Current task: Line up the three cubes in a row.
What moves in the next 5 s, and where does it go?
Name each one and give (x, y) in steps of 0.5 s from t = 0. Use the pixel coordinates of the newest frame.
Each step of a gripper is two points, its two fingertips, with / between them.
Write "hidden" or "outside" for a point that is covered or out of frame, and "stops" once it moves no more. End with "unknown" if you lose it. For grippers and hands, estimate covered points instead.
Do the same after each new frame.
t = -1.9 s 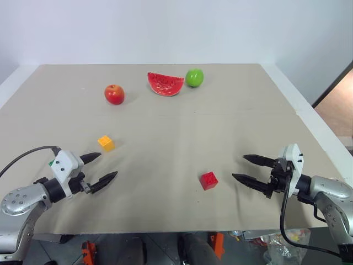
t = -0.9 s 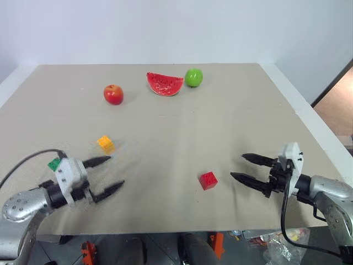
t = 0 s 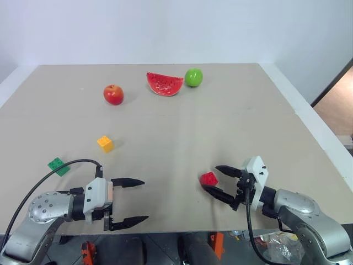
red cube: (208, 181) (207, 177) (205, 170) (189, 160) (174, 161) (170, 164) stops
left gripper: (145, 183)/(149, 216) (143, 183)/(148, 215) (141, 181)/(148, 213) (135, 175)/(144, 203) (126, 171)/(139, 195) (124, 167)/(139, 189) (126, 164)/(141, 185) (90, 153)/(115, 161) (55, 161)/(81, 156) (37, 170)/(61, 158) (42, 170)/(60, 159)
right gripper: (215, 167)/(201, 185) (212, 172)/(202, 184) (210, 169)/(202, 178) (193, 157)/(189, 168) (177, 156)/(176, 168) (173, 158)/(173, 171) (171, 150)/(175, 170) (168, 140)/(172, 166) (169, 134)/(171, 161) (170, 133)/(171, 160) (168, 136)/(170, 163)

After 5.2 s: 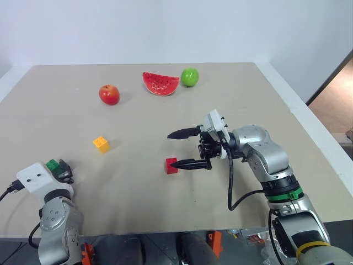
green cube: (55, 168) (74, 167) (109, 165) (134, 166) (148, 170) (150, 170) (147, 170) stops
left gripper: (44, 170)/(60, 160) (69, 167)/(78, 164) (106, 161)/(113, 168) (134, 158)/(139, 171) (149, 162)/(152, 175) (151, 162)/(154, 175) (147, 162)/(150, 177) (136, 158)/(141, 183) (103, 148)/(119, 168) (83, 133)/(100, 145) (84, 134)/(99, 146)
right gripper: (167, 137)/(170, 165) (169, 137)/(171, 164) (171, 136)/(173, 163) (174, 136)/(175, 163) (175, 140)/(176, 166) (176, 142)/(177, 169) (177, 142)/(177, 169) (178, 144)/(178, 171) (178, 145)/(180, 172) stops

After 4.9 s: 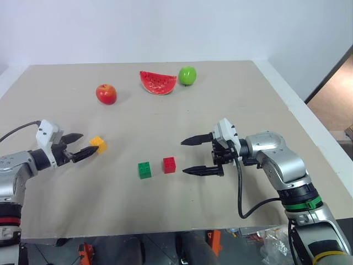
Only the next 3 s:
yellow cube: (99, 145) (102, 150) (106, 157) (119, 177) (113, 176) stops
left gripper: (83, 135)/(99, 147) (93, 143)/(105, 153) (104, 153)/(112, 162) (119, 172)/(125, 184) (113, 169)/(118, 183) (114, 169)/(120, 183) (109, 161)/(110, 187)
right gripper: (180, 144)/(182, 171) (178, 140)/(180, 167) (175, 136)/(177, 163) (176, 136)/(177, 163) (179, 139)/(180, 165) stops

